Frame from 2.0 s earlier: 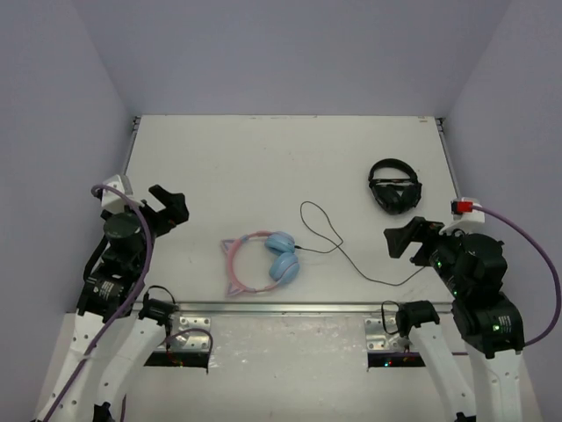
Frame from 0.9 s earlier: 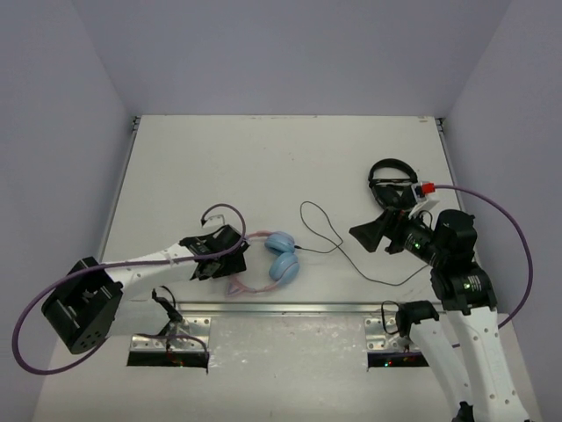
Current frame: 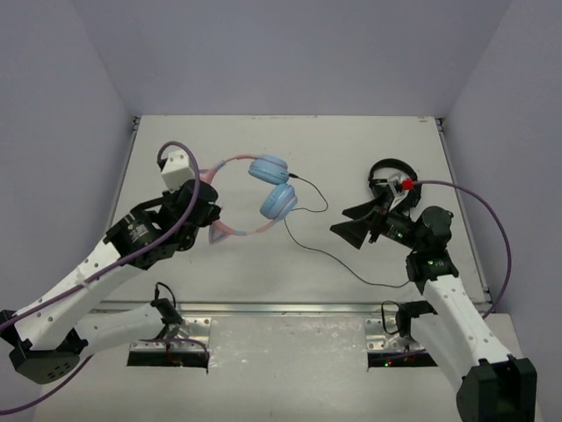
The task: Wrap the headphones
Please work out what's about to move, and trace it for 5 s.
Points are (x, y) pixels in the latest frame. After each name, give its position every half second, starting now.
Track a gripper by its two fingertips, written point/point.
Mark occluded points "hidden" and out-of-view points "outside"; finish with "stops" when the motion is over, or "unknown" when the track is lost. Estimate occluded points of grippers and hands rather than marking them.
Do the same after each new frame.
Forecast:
pink and blue cat-ear headphones: (255, 194) (260, 181) (263, 177) (260, 191) (277, 224) (289, 242) (297, 255) (283, 236) (273, 197) (249, 123) (233, 115)
robot's left gripper: (206, 202)/(209, 201) (207, 178)/(210, 178) (212, 169)/(215, 169) (195, 177)/(199, 177) (241, 202)/(243, 204) (276, 235)/(277, 237) (274, 228)/(276, 230) (250, 212)/(253, 214) (237, 183)/(240, 184) (189, 134)/(192, 133) (182, 127)/(185, 125)
robot's right gripper: (331, 226)/(342, 211) (299, 223)/(310, 205) (283, 201)/(283, 200) (329, 195)/(329, 195) (338, 181)/(338, 181) (309, 179)/(309, 178) (314, 183)/(315, 182) (295, 191)/(295, 190) (259, 206)/(263, 199) (269, 246)/(269, 246) (271, 264)/(271, 264)

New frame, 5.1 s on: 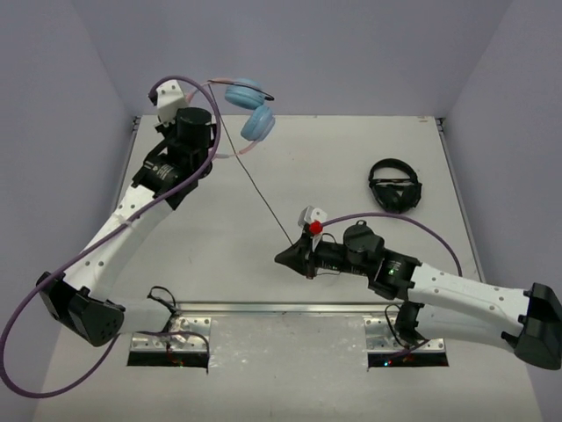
pink and blue cat-ear headphones: (231, 117) (263, 177) (293, 211) (290, 198) (275, 178) (250, 161) (231, 154) (219, 148) (240, 160) (272, 179) (291, 204)
robot's left gripper: (183, 128)/(186, 127) (230, 167)/(233, 168) (270, 182)/(272, 184) (259, 169)/(261, 171) (228, 150)/(231, 151) (193, 146)/(196, 146) (177, 157)/(180, 156) (168, 152)/(171, 150) (192, 150)/(195, 150) (247, 162)/(249, 163) (270, 182)/(272, 184)
robot's right gripper: (274, 258)/(274, 258) (276, 205)/(277, 204) (327, 145)/(327, 145) (338, 145)/(338, 144) (295, 181)/(295, 181) (249, 220)/(249, 219) (236, 256)/(236, 255) (226, 270)/(227, 270) (228, 240)/(228, 239) (276, 191)/(276, 190) (311, 170)/(311, 169)

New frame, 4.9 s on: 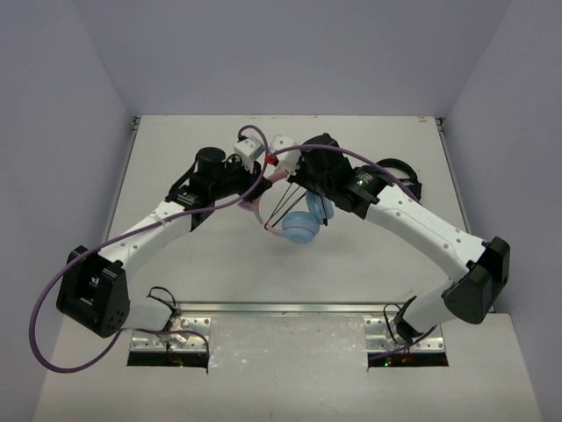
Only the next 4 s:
pink and blue cat-ear headphones: (292, 204) (289, 207) (286, 208) (286, 215) (292, 215) (293, 219) (299, 231) (305, 243) (305, 247)
robot's left gripper: (270, 183)/(272, 185) (271, 175)/(273, 177) (269, 171)/(271, 173) (273, 178)/(275, 180) (281, 176)/(283, 179) (285, 184)/(286, 186) (299, 194)/(299, 196) (309, 218)/(309, 219) (308, 207)/(313, 223)
robot's right gripper: (309, 170)/(310, 170) (320, 173)/(321, 171) (318, 179)/(320, 177) (320, 194)/(327, 189) (335, 206)/(349, 202) (374, 180)/(405, 186) (376, 191)/(408, 195) (365, 216)/(392, 214) (360, 222)/(386, 220)

